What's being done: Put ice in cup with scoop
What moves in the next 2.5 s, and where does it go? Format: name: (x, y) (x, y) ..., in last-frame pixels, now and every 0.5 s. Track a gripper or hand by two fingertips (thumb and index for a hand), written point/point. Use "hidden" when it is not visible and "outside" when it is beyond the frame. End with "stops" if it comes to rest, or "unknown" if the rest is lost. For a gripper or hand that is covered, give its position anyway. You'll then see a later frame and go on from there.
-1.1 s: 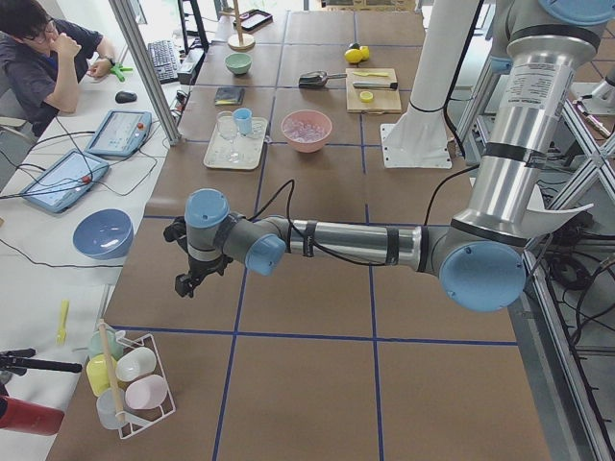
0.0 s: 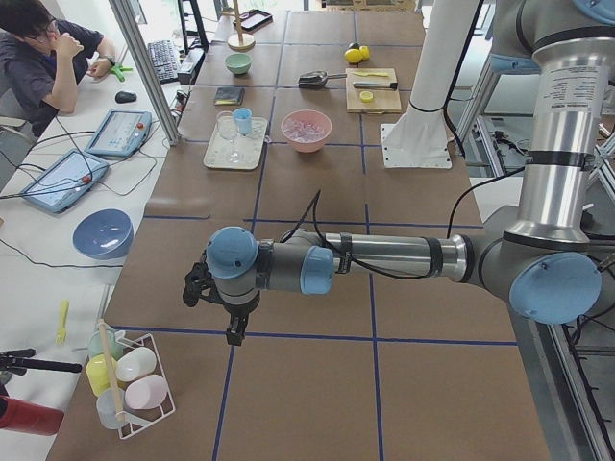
human hand on the left: (53, 44)/(59, 36) (62, 44)/(69, 40) (70, 44)/(80, 45) (82, 47)/(93, 51) (105, 58)/(116, 62) (121, 66)/(132, 69)
robot's left gripper: (240, 336)/(250, 299) (237, 332)/(246, 295) (241, 341)/(250, 305) (244, 344)/(253, 308) (249, 348)/(258, 311) (250, 348)/(258, 312)

